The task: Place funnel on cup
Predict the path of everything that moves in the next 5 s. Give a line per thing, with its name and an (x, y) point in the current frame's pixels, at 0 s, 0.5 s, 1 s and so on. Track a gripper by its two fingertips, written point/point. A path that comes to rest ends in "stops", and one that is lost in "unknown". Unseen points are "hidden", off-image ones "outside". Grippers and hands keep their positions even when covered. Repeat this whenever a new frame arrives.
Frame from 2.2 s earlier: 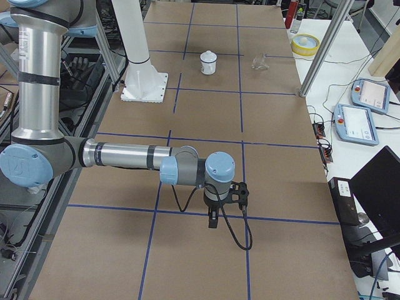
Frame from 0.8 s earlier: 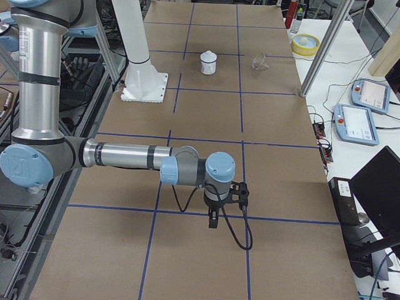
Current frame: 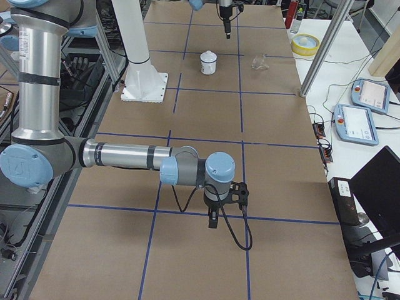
white round lid: (208, 56) (208, 56) (208, 56) (208, 57) (209, 57) (208, 55) (206, 51) (205, 48) (202, 48) (199, 54) (198, 57)
robot's left gripper: (226, 36)/(227, 41) (214, 48)/(216, 54) (209, 51)/(211, 58) (208, 53)/(209, 59) (208, 55)/(209, 59) (208, 54)/(209, 56) (209, 39)/(210, 42) (206, 36)/(206, 38) (201, 50)/(201, 52) (198, 53)/(198, 56) (200, 50)/(200, 55)

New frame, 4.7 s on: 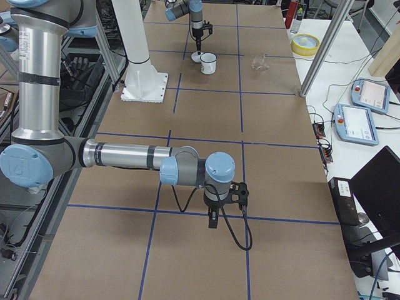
clear funnel: (259, 62) (259, 62) (259, 62) (259, 62) (259, 62) (259, 62) (259, 62) (260, 58) (255, 44) (236, 42) (215, 40)
robot's left gripper: (199, 53)/(199, 57) (206, 44)/(207, 49) (226, 41)/(233, 41) (244, 55)/(255, 51) (254, 59)/(264, 54) (257, 61)/(267, 56) (261, 61)/(266, 59) (266, 56)/(267, 55) (262, 42)/(263, 42) (239, 31)/(239, 30) (215, 39)/(215, 39)

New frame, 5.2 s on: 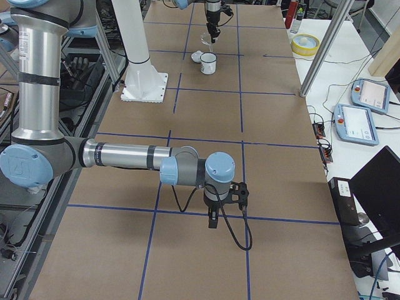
clear funnel: (208, 40) (208, 46) (208, 52) stops
robot's left gripper: (212, 44)/(213, 45) (212, 54)/(212, 55) (211, 60)/(211, 60) (208, 63)/(208, 63) (208, 62)/(208, 64) (208, 53)/(211, 61) (224, 27)/(224, 33) (231, 0)/(228, 6) outside/(222, 0) outside outside

